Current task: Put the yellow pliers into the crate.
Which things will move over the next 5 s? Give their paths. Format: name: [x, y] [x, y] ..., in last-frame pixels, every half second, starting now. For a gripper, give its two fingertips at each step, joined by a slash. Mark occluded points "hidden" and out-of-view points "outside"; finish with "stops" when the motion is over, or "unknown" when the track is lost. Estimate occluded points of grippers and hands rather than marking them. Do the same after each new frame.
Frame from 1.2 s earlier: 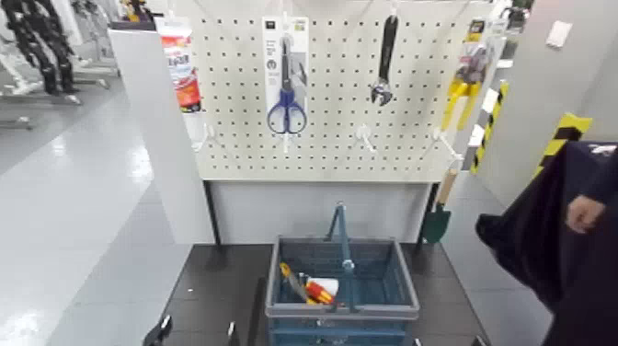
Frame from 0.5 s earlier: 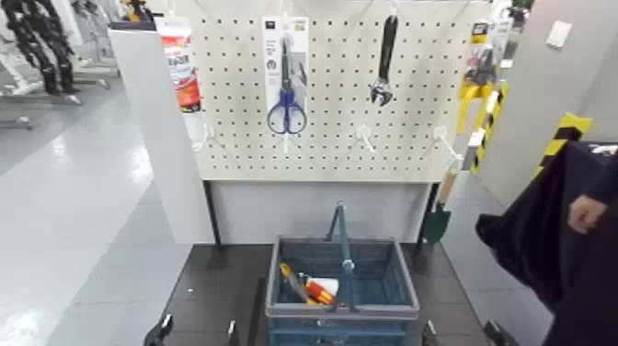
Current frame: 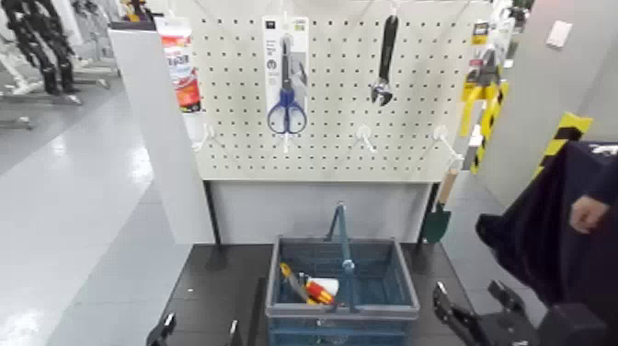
yellow pliers in packaging: [484, 73] [471, 70] [479, 72] [474, 70] [480, 72] [479, 72] [481, 73] [477, 71] [477, 70] [485, 69] [486, 63]
left gripper: [172, 314]/[235, 322] [177, 311]/[239, 319] [181, 307]/[242, 316] [184, 303]/[245, 313] [189, 298]/[248, 309] [195, 293]/[255, 306] [199, 290]/[259, 303] [202, 288]/[260, 300] stops
right gripper: [438, 284]/[494, 283] [452, 245]/[508, 242] [460, 215]/[510, 209] [466, 183]/[515, 179] [472, 154]/[519, 149] [480, 125]/[524, 118] [479, 100]/[518, 93] [472, 85]/[504, 78] [466, 73]/[489, 68] [465, 63]/[477, 60] [465, 55]/[475, 52]

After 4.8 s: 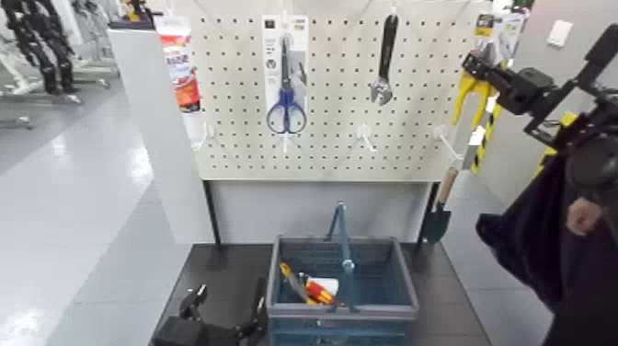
yellow pliers in packaging: [488, 67] [484, 57] [480, 49] [460, 57] [426, 95] [402, 144] [389, 188] [387, 217] [387, 234] [380, 274] [387, 291]
right gripper: [466, 60]/[477, 57] [463, 48]/[473, 45] [460, 39]/[471, 36] [437, 48]/[448, 45] [405, 87]/[414, 83] [384, 135]/[394, 131] [372, 183]/[381, 179] [371, 210]/[380, 206] [370, 226]/[380, 223] [368, 242]/[382, 236] [368, 247]/[392, 236]

